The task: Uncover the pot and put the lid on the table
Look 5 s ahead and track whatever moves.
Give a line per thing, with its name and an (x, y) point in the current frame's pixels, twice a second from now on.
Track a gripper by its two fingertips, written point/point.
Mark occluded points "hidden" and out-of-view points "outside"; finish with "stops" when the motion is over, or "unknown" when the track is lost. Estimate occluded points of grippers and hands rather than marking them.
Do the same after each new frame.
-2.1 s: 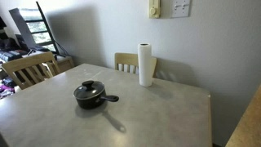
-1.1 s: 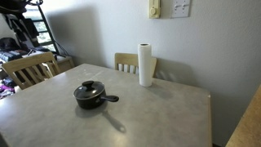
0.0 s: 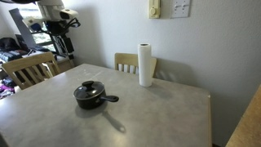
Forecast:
glass lid with black knob: (89, 89) (89, 89) (89, 89) (89, 89) (89, 89) (88, 88) (88, 87) (87, 85) (91, 82) (96, 90) (102, 103)
gripper: (72, 59)/(66, 53) (77, 70)/(76, 64) (85, 84)/(87, 76) (89, 85)/(89, 77) (88, 87)/(87, 79) (86, 88)/(86, 84) (85, 87)/(85, 84) (85, 83)/(84, 80) (87, 78)/(87, 75) (92, 87)/(93, 83) (98, 102)/(99, 97)

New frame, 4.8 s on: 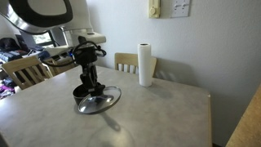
glass lid with black knob: (99, 99) (106, 110) (113, 121) (116, 125) (114, 127) (116, 128) (119, 129) (121, 130) stops
gripper: (95, 96)/(96, 91) (102, 108)/(102, 101) (109, 120)/(107, 112) (115, 125)/(111, 118) (113, 124)/(109, 119) (114, 132)/(109, 127) (115, 130)/(111, 124) (122, 128)/(118, 122) (122, 128)/(118, 123) (123, 132)/(116, 121) (126, 134)/(116, 118)

